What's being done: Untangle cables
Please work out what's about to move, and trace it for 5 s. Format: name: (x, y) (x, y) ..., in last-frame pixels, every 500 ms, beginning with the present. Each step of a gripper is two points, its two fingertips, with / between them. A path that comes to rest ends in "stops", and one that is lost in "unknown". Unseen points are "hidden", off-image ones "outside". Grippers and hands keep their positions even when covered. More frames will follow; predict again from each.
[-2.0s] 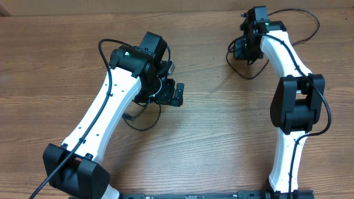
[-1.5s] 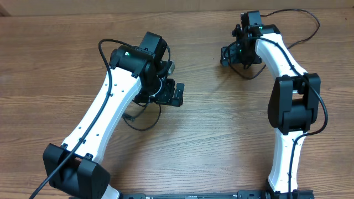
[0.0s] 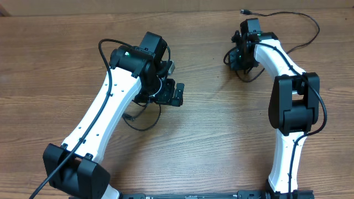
black cable with blue-tipped plug: (275, 44) (278, 38) (276, 41) (276, 40) (276, 40) (277, 37) (277, 33) stops
robot's right gripper: (235, 67)/(235, 67) (251, 32)/(251, 32) (259, 25)/(263, 26) (235, 57)/(242, 58) (234, 67)/(239, 67) (236, 59)/(236, 59) (249, 22)/(250, 23) (243, 34)/(261, 40) (242, 49)/(265, 57) (239, 57)/(266, 66) (233, 69)/(263, 76)

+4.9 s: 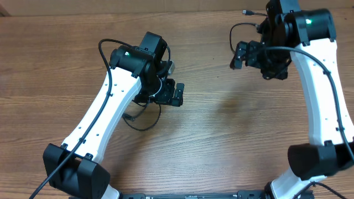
robot's left gripper: (154, 101)/(181, 103) (154, 101)/(181, 103) (154, 101)/(181, 103) (156, 96)/(184, 95) (139, 109)/(167, 105) (122, 108)/(150, 101) (130, 104)/(151, 102) (129, 103)/(149, 105) (133, 105)/(151, 107) (133, 108)/(151, 110) (133, 109)/(150, 111)
robot's right gripper: (233, 68)/(262, 75) (232, 71)/(263, 76) (214, 86)/(244, 86) (225, 79)/(255, 81) (260, 68)/(288, 80) stops

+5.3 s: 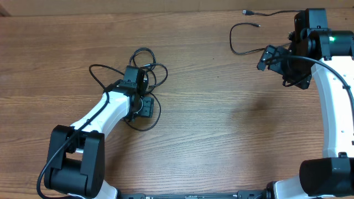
thin black USB cable: (142, 107) (142, 107) (142, 107) (142, 103) (161, 83) (170, 89) (180, 94) (181, 99) (178, 105) (177, 109) (175, 113)
coiled black cable: (148, 69) (148, 69) (148, 69) (148, 69) (153, 65) (156, 67) (158, 70) stops
robot's left gripper: (133, 109)/(149, 111) (134, 111)/(148, 112) (137, 112)/(143, 113) (141, 100)/(141, 100) (155, 66)/(155, 66) (161, 66)/(161, 66) (189, 84)/(189, 84) (197, 109)/(197, 109) (183, 104)/(183, 104) (169, 121)/(175, 121) (153, 119)/(183, 124)

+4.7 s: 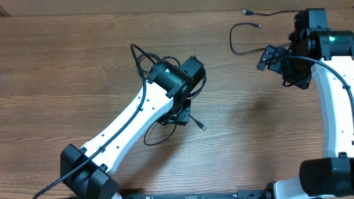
thin black USB cable: (177, 111) (174, 115) (173, 117) stops
robot's left gripper: (163, 119)/(177, 121) (151, 121)/(181, 126) (152, 116)/(182, 120) (150, 112)/(181, 115) (138, 107)/(168, 105) (126, 103)/(156, 99) (112, 101)/(142, 94) (110, 101)/(139, 92) (102, 103)/(130, 92) (85, 107)/(112, 92) (85, 107)/(112, 94)
robot's right gripper: (260, 68)/(288, 80) (260, 68)/(288, 80) (260, 68)/(288, 80) (260, 68)/(288, 80) (253, 64)/(279, 77) (219, 70)/(245, 79) (200, 75)/(225, 81) (192, 89)/(215, 97) (164, 116)/(189, 119) (155, 128)/(178, 127) (169, 133)/(169, 133)

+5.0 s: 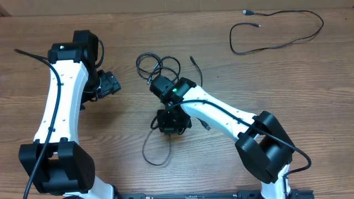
thin black USB cable: (174, 118) (193, 115) (227, 105) (261, 96) (280, 89) (283, 87) (262, 88) (236, 88) (228, 95) (230, 100) (229, 103)
robot's right gripper: (169, 133)/(169, 133) (204, 123)/(204, 123) (264, 96)/(264, 96) (326, 86)/(326, 86) outside outside (307, 63)/(307, 63) (245, 69)/(245, 69) (220, 87)/(220, 87) (210, 97)/(229, 99) (206, 107)/(227, 106)

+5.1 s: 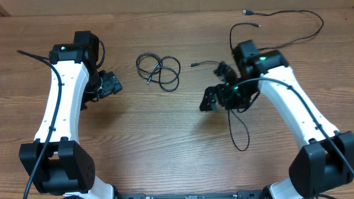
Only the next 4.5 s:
thin black USB cable: (228, 104) (221, 104) (219, 105) stops
robot's right gripper: (202, 111)/(224, 108) (193, 112)/(220, 109) (200, 101)/(227, 103) (211, 115)/(215, 115) (213, 131)/(213, 131) (215, 115)/(215, 115) (207, 121)/(207, 121) (208, 135)/(208, 135) (211, 132)/(211, 132) (196, 86)/(214, 90)

